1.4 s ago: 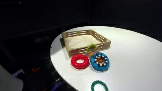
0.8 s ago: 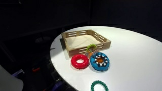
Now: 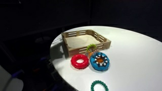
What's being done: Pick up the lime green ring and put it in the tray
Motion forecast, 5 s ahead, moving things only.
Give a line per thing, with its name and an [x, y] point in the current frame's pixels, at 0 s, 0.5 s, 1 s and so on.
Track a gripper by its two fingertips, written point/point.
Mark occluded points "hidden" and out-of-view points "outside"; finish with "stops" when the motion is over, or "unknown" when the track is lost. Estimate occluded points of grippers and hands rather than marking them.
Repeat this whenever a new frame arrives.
gripper: outside/[78, 0] [84, 5]/[80, 7] [84, 6]/[81, 7] [88, 9]/[84, 10] [89, 23]/[87, 20] [90, 36]/[87, 31] [90, 38]/[87, 32] [91, 42]/[89, 36] [91, 46]/[89, 39] [91, 47]/[90, 42] [91, 48]/[90, 43]

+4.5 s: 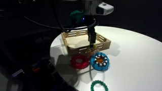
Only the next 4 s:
lime green ring: [91, 48] [91, 48] [91, 48] [93, 43] [94, 39] [92, 34] [86, 38] [86, 39] [86, 40]
gripper: [91, 47]/[90, 42] [91, 48]/[90, 43] [91, 47]/[91, 45] [92, 44]/[92, 43] [94, 37]/[94, 36] [91, 30]/[91, 29] [88, 33]/[88, 29] [94, 36]/[92, 30] [97, 28]/[93, 24]

